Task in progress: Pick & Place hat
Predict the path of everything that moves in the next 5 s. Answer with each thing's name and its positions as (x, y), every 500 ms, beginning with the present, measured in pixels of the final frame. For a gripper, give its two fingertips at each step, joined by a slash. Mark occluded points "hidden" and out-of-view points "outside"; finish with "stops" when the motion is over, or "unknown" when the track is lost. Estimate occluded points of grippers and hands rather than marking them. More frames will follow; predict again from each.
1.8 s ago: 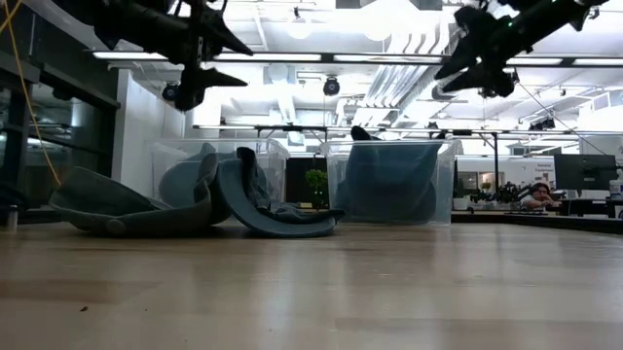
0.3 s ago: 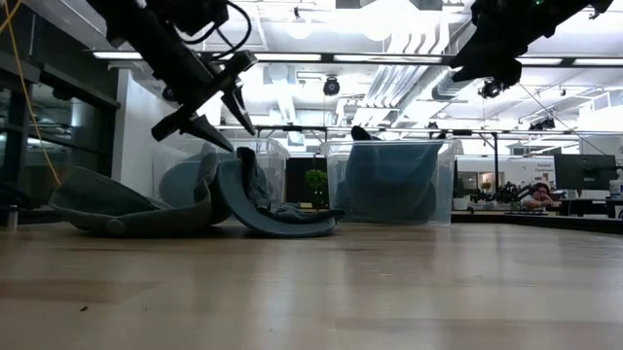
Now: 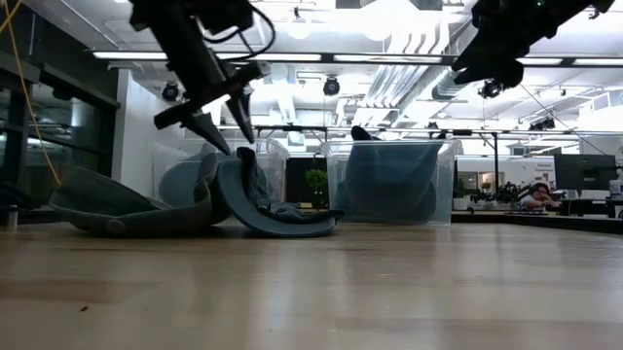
dark blue baseball cap: (274, 199) (274, 199) (282, 205) (283, 205) (284, 204) (286, 204) (291, 200) (287, 182) (282, 146) (302, 118) (333, 93)
robot's left gripper: (232, 152)/(254, 142) (239, 149)/(262, 145) (243, 164)/(268, 162) (236, 165)/(261, 163) (240, 167)/(265, 165) (247, 168)/(260, 167) (253, 167)/(254, 167) (272, 132)/(272, 132) (294, 84)/(294, 84) (310, 65)/(310, 65) (337, 41)/(337, 41)
robot's right gripper: (452, 70)/(454, 82) (458, 76)/(460, 88) (459, 77)/(460, 88) (460, 78)/(461, 89) (460, 78)/(461, 89) (460, 79)/(461, 90) (460, 79)/(462, 90) (460, 79)/(462, 90) (460, 79)/(462, 90) (456, 62)/(455, 76) (451, 59)/(449, 73)

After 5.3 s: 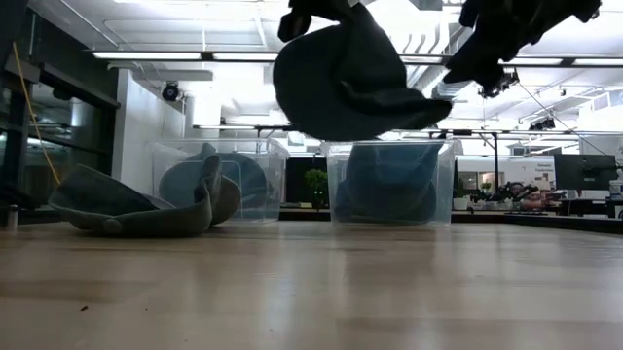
dark blue baseball cap: (351, 79) (350, 80) (350, 80) (353, 76) (354, 74) (353, 73) (369, 91) (395, 120) (453, 136) (480, 82) (463, 69)
robot's left gripper: (351, 24)/(351, 24) (353, 22)/(353, 22) (352, 22)/(352, 22) (352, 21)/(352, 21) (353, 21)/(353, 21) (352, 21)/(353, 21) (348, 32)/(355, 18) (310, 37)/(327, 19) (290, 50)/(303, 38) (298, 55)/(312, 43) (302, 53)/(316, 41)
robot's right gripper: (446, 68)/(443, 80) (422, 66)/(415, 85) (404, 74)/(392, 96) (391, 68)/(372, 99) (383, 74)/(368, 98) (377, 82)/(376, 83) (374, 88)/(374, 88) (384, 104)/(384, 104) (436, 97)/(436, 97) (463, 50)/(463, 50) (450, 40)/(450, 40)

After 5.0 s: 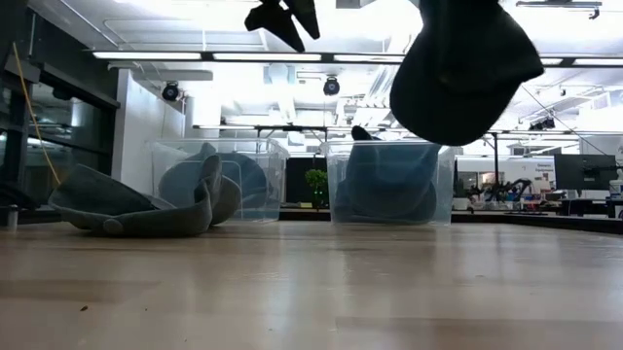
dark blue baseball cap: (463, 69) (439, 76) (417, 82) (404, 98) (396, 123) (389, 142) (386, 157) (386, 166) stops
robot's left gripper: (302, 53)/(316, 41) (305, 53)/(318, 40) (312, 74)/(326, 62) stops
robot's right gripper: (450, 40)/(450, 40) (423, 41)/(423, 41) (411, 60)/(411, 60) (398, 73)/(398, 73) (386, 99)/(386, 99) (377, 115)/(377, 115) (379, 140)/(379, 140) (380, 158)/(380, 158) (384, 164)/(384, 164) (387, 160)/(391, 165) (391, 147)/(394, 150)

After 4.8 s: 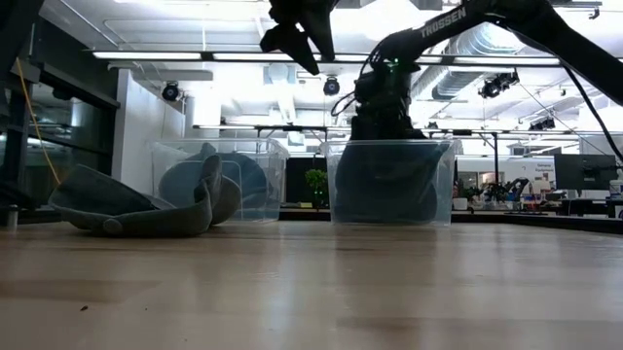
robot's left gripper: (316, 75)/(330, 63) (316, 75)/(330, 63) (316, 75)/(330, 63) (313, 77)/(327, 65) (294, 84)/(307, 75) (294, 85)/(307, 78) (291, 89)/(304, 83) (283, 84)/(296, 76) (252, 48)/(263, 39) (191, 43)/(204, 36) (136, 104)/(156, 91)
robot's right gripper: (391, 157)/(394, 162) (395, 132)/(398, 135) (394, 117)/(395, 117) (387, 112)/(387, 112) (390, 81)/(390, 81) (424, 5)/(424, 6) (443, 1)/(443, 1) (452, 36)/(452, 36) (455, 45)/(455, 45) (450, 43)/(450, 43) (439, 32)/(439, 32)

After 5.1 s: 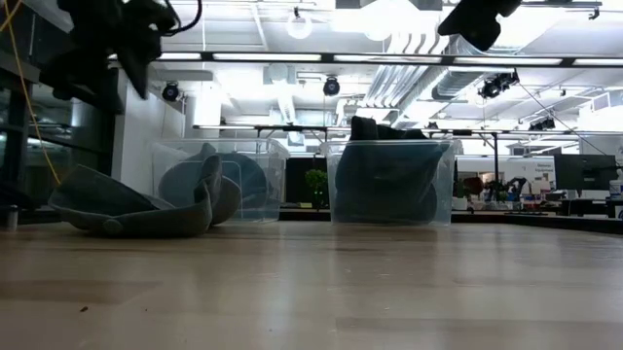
gray baseball cap: (145, 201) (145, 201) (145, 201) (145, 201) (147, 202) (170, 191) (216, 149) (257, 86) (288, 30) (284, 13) (285, 10)
robot's left gripper: (121, 115)/(144, 102) (70, 158)/(100, 153) (81, 163)/(120, 156) (77, 204)/(121, 194) (105, 209)/(129, 200) (134, 186)/(135, 186) (193, 105)/(193, 104) (236, 47)/(236, 47) (269, 1)/(269, 1) outside outside
robot's right gripper: (439, 32)/(439, 32) (439, 33)/(439, 33) (440, 32)/(440, 32) (440, 31)/(440, 32) (440, 31)/(440, 31) (440, 31)/(440, 32) (445, 22)/(445, 22) (440, 22)/(440, 22) (418, 4)/(418, 4) outside outside/(354, 17)

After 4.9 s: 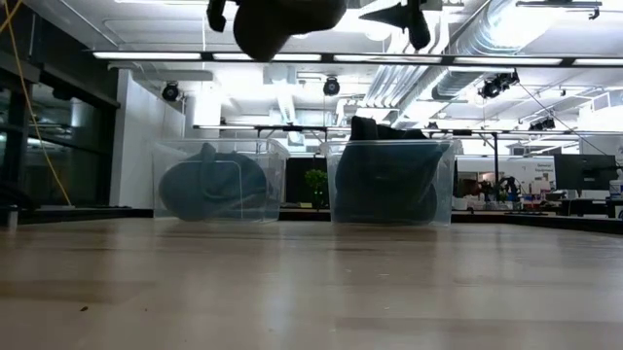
gray baseball cap: (286, 10) (281, 12) (282, 13) (284, 16) (288, 24) (290, 32) (288, 44) (304, 55) (320, 39) (359, 81) (389, 108)
robot's left gripper: outside outside outside outside outside (287, 3)/outside outside outside outside outside (260, 5)/outside
robot's right gripper: outside/(357, 15) outside/(339, 16) outside/(321, 33) outside/(322, 32) (317, 10)/(318, 15) (315, 8)/(315, 9) (310, 19)/(310, 20) (307, 8)/(307, 9) outside (365, 54)/(365, 55) (403, 75)/(403, 75)

